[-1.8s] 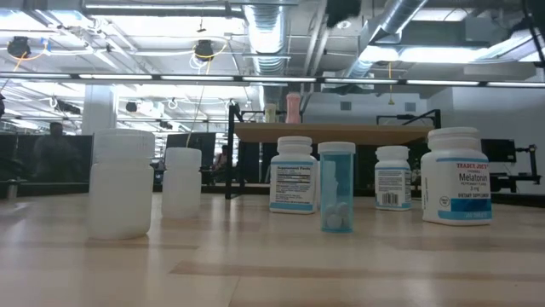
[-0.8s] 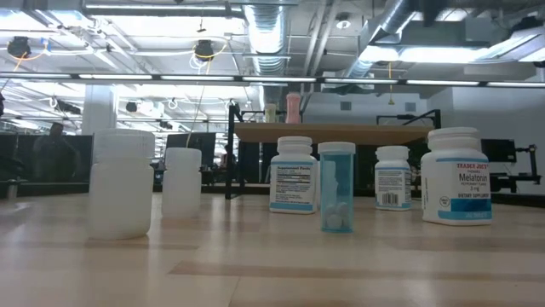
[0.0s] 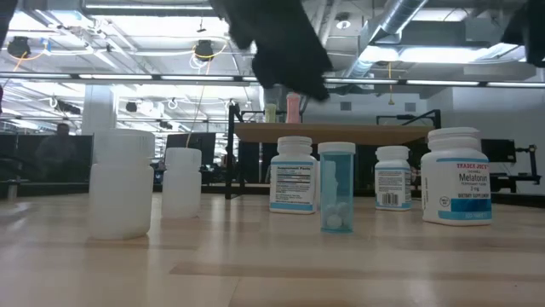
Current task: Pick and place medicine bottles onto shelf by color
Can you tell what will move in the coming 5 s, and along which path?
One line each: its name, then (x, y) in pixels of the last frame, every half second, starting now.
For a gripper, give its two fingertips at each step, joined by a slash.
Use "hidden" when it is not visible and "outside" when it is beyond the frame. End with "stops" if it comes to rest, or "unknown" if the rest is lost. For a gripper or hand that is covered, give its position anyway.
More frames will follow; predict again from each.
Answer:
blue translucent pill vial: (337, 188) (337, 188) (337, 188) (337, 188) (346, 173) (327, 48) (263, 58) (265, 80) (266, 101) (269, 107) (271, 109)
robot's left gripper: (325, 94)/(325, 70) (328, 124)/(328, 104) (334, 150)/(337, 143) (351, 165)/(359, 161) (352, 156)/(357, 152) (335, 31)/(335, 24) (267, 55)/(266, 52) (263, 79)/(261, 75) (269, 99)/(268, 97) (277, 102)/(275, 100) (275, 104)/(273, 102)
robot's right gripper: outside/(537, 63) outside outside outside outside outside outside/(543, 60) (517, 40)/(505, 65) (481, 52)/(479, 72) stops

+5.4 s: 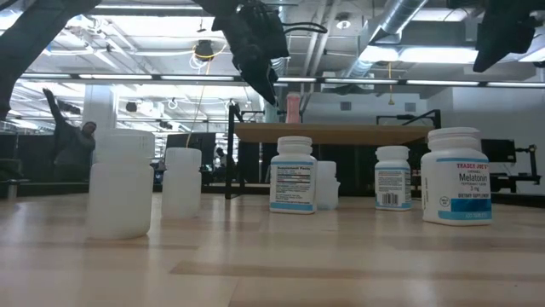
robot's left gripper: (276, 104)/(272, 102) (283, 83)/(280, 80) (261, 61)/(258, 53) (245, 4)/outside outside outside outside outside stops
robot's right gripper: (478, 51)/(477, 72) (477, 50)/(476, 71) (415, 55)/(420, 71) (332, 85)/(342, 92) (309, 110)/(317, 113) (305, 118)/(310, 119) (300, 112)/(305, 113) (303, 116)/(307, 117) (295, 110)/(299, 111) stops

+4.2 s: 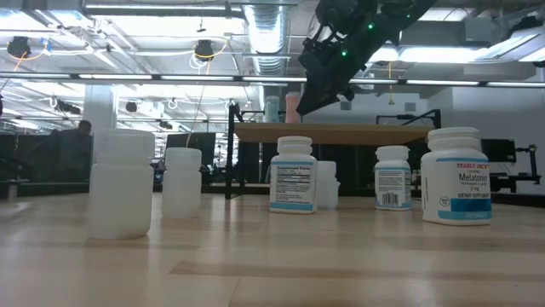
robot's left gripper: outside outside outside outside outside (266, 50)/(258, 27) (290, 78)/(289, 60) (247, 22)/outside outside (198, 10)/outside (186, 15)/(177, 1)
robot's right gripper: (297, 111)/(301, 113) (295, 108)/(299, 110) (295, 109)/(299, 110) (308, 102)/(313, 104) (391, 34)/(394, 42) (487, 16)/(484, 38) (515, 6)/(497, 30) (465, 50)/(442, 66) (428, 91)/(401, 99) (422, 114)/(399, 119) (404, 78)/(389, 87)

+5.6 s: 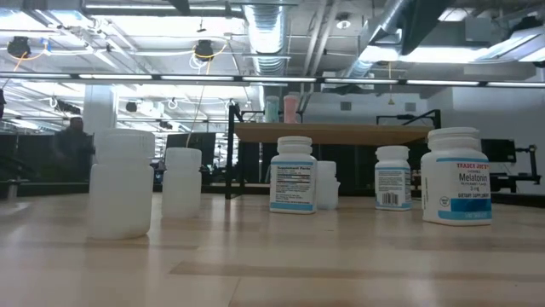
small white bottle with barcode: (393, 178) (393, 178) (393, 178) (393, 178) (393, 178) (388, 178) (389, 155) (392, 126) (394, 96) (383, 75) (381, 82)
robot's left gripper: (187, 15)/outside (187, 17)/(183, 3) (187, 18)/(184, 5) (187, 18)/(185, 5) (188, 20)/(187, 8) (188, 20)/(187, 8) (188, 19)/(187, 7) (189, 19)/(188, 7) (194, 17)/(193, 4) stops
robot's right gripper: (412, 42)/(404, 57) (402, 62)/(391, 74) (417, 77)/(391, 87) (401, 107)/(366, 114) (408, 146)/(377, 147) (398, 159)/(366, 156) (400, 176)/(369, 172) (397, 171)/(379, 170) (401, 102)/(388, 109) (386, 60)/(381, 66) (374, 80)/(372, 82)

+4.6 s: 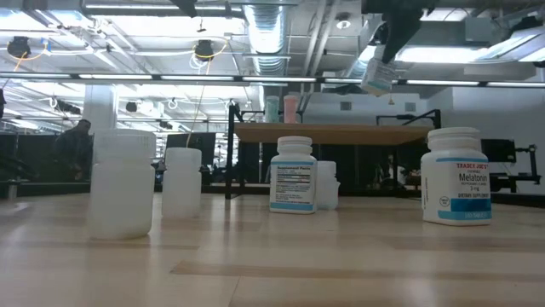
small white bottle with barcode: (380, 71) (382, 85) (383, 99) (385, 113) stops
robot's right gripper: (383, 64)/(378, 68) (377, 88)/(374, 90) (380, 112)/(379, 115) (383, 108)/(381, 110) (362, 59)/(361, 66) outside outside outside/(492, 37) (542, 131)/(490, 143) (503, 171)/(456, 175) (471, 150)/(427, 159)

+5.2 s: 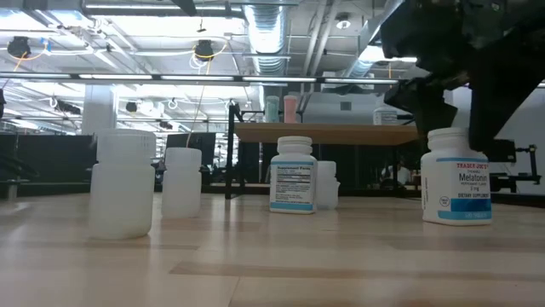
white melatonin bottle: (456, 177) (427, 127) (398, 77) (391, 86) (389, 109) stops
white bottle with supplement facts label: (294, 175) (294, 175) (294, 175) (294, 175) (294, 175) (294, 175) (294, 175) (294, 175) (294, 175) (294, 175) (316, 175)
robot's left gripper: (194, 15)/(194, 0) (194, 15)/(194, 0) (194, 16)/(194, 1) (197, 14)/outside (197, 14)/outside (197, 14)/outside (199, 14)/outside (253, 42)/(248, 25) (248, 88)/(244, 77) (260, 157)/(256, 157) (321, 151)/(326, 145)
robot's right gripper: (471, 151)/(427, 160) (454, 132)/(434, 138) (393, 46)/(387, 54) (384, 95)/(382, 98) (383, 102)/(382, 106) (371, 73)/(370, 78) (382, 8)/(378, 28) outside outside/(495, 6) outside outside

